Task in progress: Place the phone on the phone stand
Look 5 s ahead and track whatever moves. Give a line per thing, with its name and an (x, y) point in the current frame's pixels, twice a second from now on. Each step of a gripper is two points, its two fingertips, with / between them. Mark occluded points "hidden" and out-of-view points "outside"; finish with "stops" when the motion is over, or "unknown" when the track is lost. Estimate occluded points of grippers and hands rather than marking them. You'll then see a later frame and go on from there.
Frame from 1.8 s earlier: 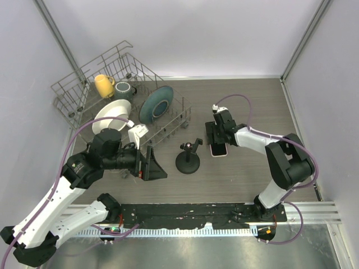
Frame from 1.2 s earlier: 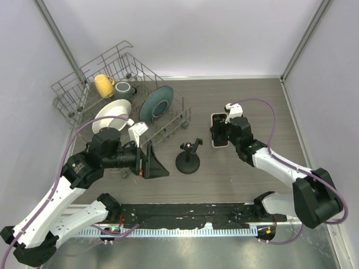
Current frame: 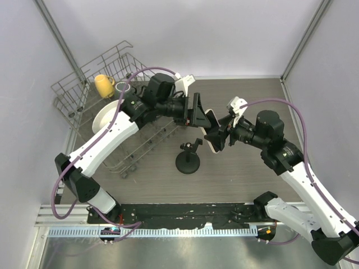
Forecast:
black phone in pale pink case: (212, 131) (209, 136) (206, 139) (184, 135) (164, 134) (169, 145) (177, 149) (187, 150) (195, 155) (198, 159) (200, 158)
black phone stand with round base: (188, 157) (188, 157) (188, 157) (188, 157) (188, 157) (188, 157) (187, 159) (183, 163) stops
robot's left gripper: (199, 125)/(211, 125) (208, 127)/(212, 128) (205, 129)/(207, 130) (177, 114)/(179, 114) (159, 127)/(161, 128) (166, 139)/(168, 140) (168, 142)/(170, 144) (179, 140)/(181, 141) (193, 151)/(194, 153) (197, 154)/(197, 157) (201, 152)/(201, 155)
robot's right gripper: (205, 135)/(216, 122) (204, 141)/(214, 126) (204, 144)/(214, 130) (213, 136)/(225, 130) (204, 149)/(209, 146) (200, 143)/(204, 139) (198, 143)/(199, 142) (194, 148)/(195, 147) (192, 151)/(192, 150) stops

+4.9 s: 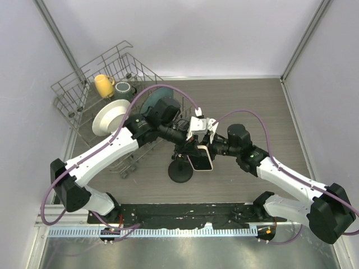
black phone in pale pink case: (200, 158) (198, 158) (197, 157) (190, 156) (183, 156) (184, 158) (185, 160) (186, 155) (184, 151) (181, 159) (183, 162)
black phone stand with round base: (182, 165) (182, 166) (182, 166) (180, 163) (179, 161) (181, 162) (183, 164) (183, 159) (181, 156) (179, 162) (181, 165)
robot's left gripper: (201, 152)/(201, 155) (200, 152)/(200, 154) (198, 152)/(198, 154) (189, 151)/(190, 153) (180, 149)/(182, 150) (183, 153)/(185, 154) (185, 154)/(187, 156) (187, 147)/(190, 148) (184, 145)/(187, 146) (180, 161)/(181, 163) (183, 164)/(183, 167)
robot's right gripper: (191, 151)/(191, 151) (191, 151)/(191, 151) (191, 151)/(191, 151) (191, 148)/(191, 147) (191, 149)/(192, 148) (194, 155)/(195, 154) (196, 156)/(196, 156) (189, 169)/(192, 167) (199, 154)/(207, 151) (189, 167)/(197, 156) (186, 170)/(190, 157)

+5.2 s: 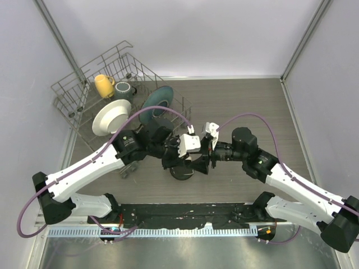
black phone in pale pink case: (183, 162) (183, 164) (183, 163) (186, 161) (189, 160) (190, 159) (191, 159) (191, 161) (193, 158) (194, 155) (198, 145)
black phone stand with round base: (182, 165) (182, 168) (182, 169) (183, 169) (186, 169) (189, 169) (189, 169) (190, 171) (191, 169) (191, 168) (197, 159)
robot's left gripper: (184, 163)/(185, 165) (184, 162)/(185, 164) (175, 139)/(184, 155) (172, 163)/(180, 175) (176, 164)/(182, 170) (179, 167)/(184, 174) (181, 165)/(188, 174) (185, 168)/(188, 172) (186, 168)/(187, 169) (175, 161)/(181, 168) (163, 156)/(171, 163)
robot's right gripper: (187, 165)/(189, 152) (184, 165)/(185, 160) (186, 160)/(186, 157) (189, 158)/(190, 155) (191, 158)/(192, 155) (192, 157)/(193, 154) (193, 157)/(193, 155) (193, 158)/(193, 156) (194, 155)/(194, 153) (195, 154)/(195, 152) (201, 145)/(203, 143)

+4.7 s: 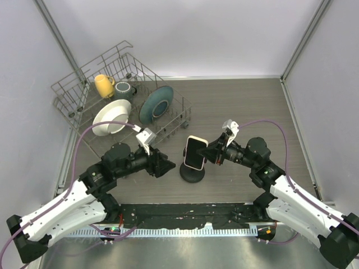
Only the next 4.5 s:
black phone in pale pink case: (195, 153) (201, 137) (209, 113) (213, 86) (207, 77) (202, 71) stops
black phone stand with round base: (192, 166) (201, 151) (209, 129) (212, 101) (207, 91) (203, 84) stops
robot's left gripper: (168, 157)/(175, 164) (162, 157)/(171, 165) (161, 158)/(169, 166) (162, 160)/(169, 168) (166, 159)/(174, 166) (168, 157)/(176, 164) (169, 157)/(176, 164) (168, 158)/(175, 165) (164, 157)/(170, 164) (156, 152)/(164, 158)
robot's right gripper: (198, 150)/(199, 148) (202, 139)/(204, 138) (214, 110)/(216, 109) (213, 81)/(214, 79) (204, 70)/(205, 69) (201, 68)/(201, 67) (200, 69)/(203, 62) (203, 72)/(207, 64) (214, 65)/(225, 62) (223, 101)/(244, 105)

